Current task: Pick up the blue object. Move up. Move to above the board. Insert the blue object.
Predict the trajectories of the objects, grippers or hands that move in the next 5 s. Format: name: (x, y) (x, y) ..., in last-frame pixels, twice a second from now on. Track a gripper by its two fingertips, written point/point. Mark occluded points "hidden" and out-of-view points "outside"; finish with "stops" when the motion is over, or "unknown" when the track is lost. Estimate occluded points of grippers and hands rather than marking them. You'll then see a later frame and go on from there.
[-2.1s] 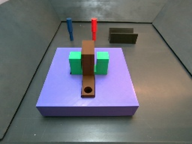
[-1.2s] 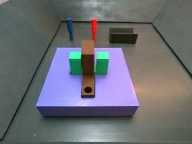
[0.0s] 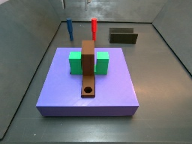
gripper: (85, 9)/(65, 8) (81, 13)/(61, 11) (78, 16)/(59, 15) (78, 20)/(59, 18) (79, 25)/(60, 23) (78, 25)/(59, 24) (73, 24)/(65, 23) (74, 24)/(66, 23) (74, 25)/(66, 25) (73, 12)/(64, 12) outside

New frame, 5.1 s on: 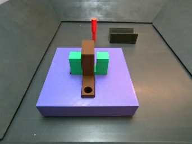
blue hexagonal peg: hidden hidden hidden hidden (90, 3) (92, 14) (90, 34) (89, 47) (87, 61) (86, 71) (88, 73)
gripper: outside outside outside outside outside outside (101, 25)/(78, 26) (98, 50)/(77, 51) (96, 62)/(77, 62) (95, 66)/(76, 66) (98, 69)/(79, 70)

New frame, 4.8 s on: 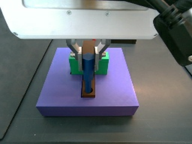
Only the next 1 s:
blue hexagonal peg: (88, 72) (89, 76) (88, 81)
gripper: (97, 67)/(78, 67) (97, 71)/(79, 72) (97, 77)/(79, 77)

